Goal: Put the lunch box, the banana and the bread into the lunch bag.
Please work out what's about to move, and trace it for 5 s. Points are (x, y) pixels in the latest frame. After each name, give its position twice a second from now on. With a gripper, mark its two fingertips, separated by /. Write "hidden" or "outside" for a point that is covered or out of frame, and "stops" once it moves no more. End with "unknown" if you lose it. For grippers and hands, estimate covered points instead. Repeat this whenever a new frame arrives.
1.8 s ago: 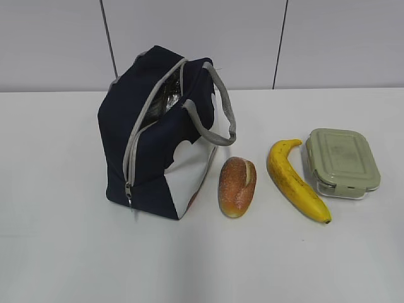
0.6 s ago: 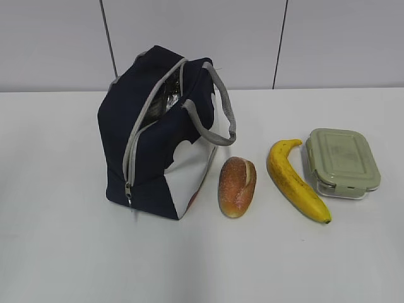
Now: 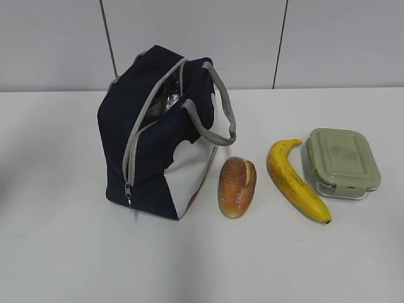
robot's left gripper: outside (80, 65)/(98, 63) (121, 67)/(141, 62) (133, 83)/(141, 81) (144, 85)/(144, 85) (154, 88)/(154, 88) (149, 104)/(149, 104) stops
robot's right gripper: outside outside outside outside outside outside outside outside (386, 152)/outside (389, 140)/outside (381, 151)/(395, 159)

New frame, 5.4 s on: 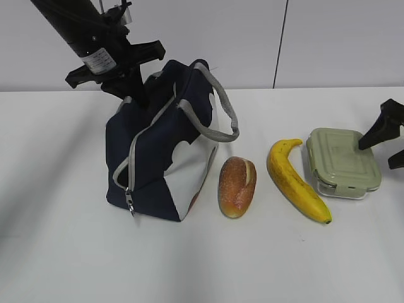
navy and white lunch bag: (163, 141) (163, 141) (163, 141) (163, 141) (163, 141) (165, 141) (176, 139) (188, 137) (188, 138) (184, 139) (180, 141)
green-lidded lunch box: (343, 163) (343, 163) (343, 163) (343, 163) (332, 157) (321, 113) (267, 57) (238, 76) (229, 108) (210, 121) (190, 134)
brown bread roll: (237, 187) (237, 187) (237, 187) (237, 187) (237, 187) (237, 187) (238, 187) (243, 187) stops
robot's left gripper: (146, 105)/(146, 105) (146, 105)/(146, 105) (146, 105)/(146, 105) (146, 105)/(146, 105) (146, 105)/(146, 105) (146, 105)/(146, 105) (178, 91)/(178, 91) (185, 84)/(185, 84) (186, 84)/(186, 84) (170, 94)/(170, 94) (169, 95)/(169, 95)
robot's right gripper: (361, 148)/(386, 163) (353, 144)/(373, 162) (351, 141)/(367, 159) (344, 152)/(361, 169) (344, 149)/(354, 161) (339, 109)/(345, 126) (282, 30)/(287, 50) (245, 69)/(256, 85) (246, 99)/(261, 112) (196, 108)/(212, 120) (190, 126)/(204, 139)

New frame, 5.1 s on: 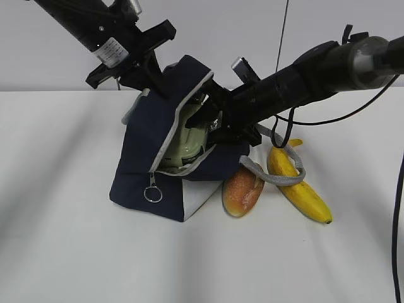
green-lidded lunch box: (187, 136) (184, 144) (177, 145) (173, 146) stops
yellow banana: (295, 181) (295, 181) (295, 181) (295, 181) (295, 181) (295, 181) (295, 159) (297, 105) (253, 112) (208, 121) (192, 120)
robot's left gripper: (168, 95)/(168, 95) (168, 95)/(168, 95) (158, 100)/(158, 100) (147, 104)/(147, 104) (147, 104)/(147, 104) (147, 104)/(147, 104) (146, 104)/(146, 104) (146, 104)/(146, 104) (148, 104)/(148, 104) (148, 104)/(148, 104) (154, 102)/(154, 102)
robot's right gripper: (189, 126)/(203, 139) (184, 126)/(203, 143) (201, 100)/(221, 113) (278, 146)/(304, 145) (284, 162)/(308, 158) (280, 191)/(303, 186) (284, 189)/(298, 186) (282, 104)/(299, 103) (191, 56)/(205, 67) (182, 108)/(195, 117) (181, 115)/(193, 125)

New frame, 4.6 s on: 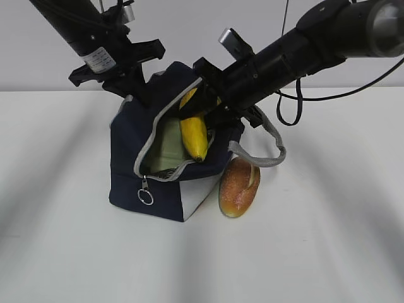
yellow banana: (195, 123) (190, 118) (179, 122) (172, 129) (173, 126) stops
brown bread roll: (239, 187) (239, 187) (239, 187) (237, 187) (237, 187) (237, 187) (237, 187) (235, 186) (243, 189) (238, 166) (206, 115)
robot's left gripper: (148, 104)/(148, 104) (156, 101)/(156, 101) stops
robot's right gripper: (184, 116)/(197, 125) (180, 110)/(192, 120) (168, 103)/(189, 124) (190, 93)/(215, 105) (235, 152)/(263, 161) (248, 187)/(277, 196) (232, 184)/(266, 200) (221, 178)/(249, 192) (231, 188)/(252, 194) (245, 196)/(265, 201) (203, 108)/(218, 125)

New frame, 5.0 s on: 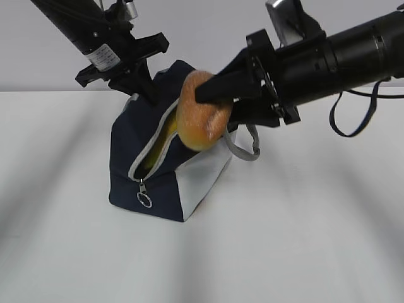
navy and white lunch bag: (173, 142) (174, 141) (177, 139) (179, 137) (180, 136) (180, 136) (180, 136) (184, 137) (193, 139) (233, 130) (236, 129)
yellow banana: (172, 125) (173, 128) (175, 133) (178, 138) (178, 137) (176, 134) (176, 134) (184, 133) (202, 128) hidden (235, 112)
brown bread roll: (204, 110) (197, 99) (190, 108) (185, 126) (191, 130) (201, 135) (208, 128) (210, 127) (215, 124) hidden hidden
robot's left gripper: (156, 101)/(156, 101) (156, 101)/(156, 101) (154, 89)/(154, 89) (160, 85)/(160, 85) (161, 84)/(161, 84) (161, 84)/(161, 84) (161, 84)/(161, 84) (161, 84)/(161, 84) (180, 85)/(180, 85) (220, 85)/(220, 85) (218, 85)/(218, 85)
robot's right gripper: (202, 97)/(217, 114) (196, 60)/(210, 77) (194, 100)/(208, 112) (176, 114)/(198, 129) (195, 92)/(216, 113) (223, 89)/(245, 104) (234, 99)/(258, 113) (222, 126)/(239, 138) (226, 112)/(227, 112) (258, 78)/(258, 78) (258, 88)/(259, 89)

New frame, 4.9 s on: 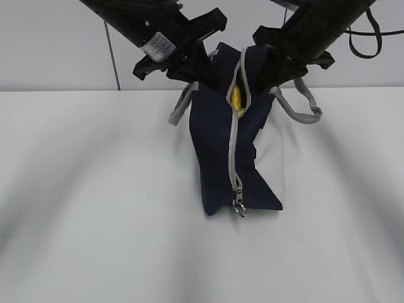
navy and white lunch bag: (236, 129) (236, 124) (231, 126) (225, 127) stops
yellow banana: (235, 112) hidden hidden (223, 112) hidden hidden hidden hidden hidden hidden hidden
robot's left gripper: (218, 84)/(218, 84) (221, 74)/(221, 74) (209, 78)/(209, 78) (204, 88)/(205, 88) (174, 88)/(202, 83) (154, 57)/(181, 57) (133, 89)/(158, 92) (112, 102)/(136, 108) stops
robot's right gripper: (259, 89)/(259, 89) (253, 85)/(254, 85) (251, 79)/(252, 79) (244, 87)/(253, 89) (241, 60)/(261, 67) (268, 46)/(291, 51) (272, 126)/(289, 122) (265, 219)/(275, 202) (258, 209)/(268, 191) (244, 231)/(251, 209) (230, 235)/(237, 215)

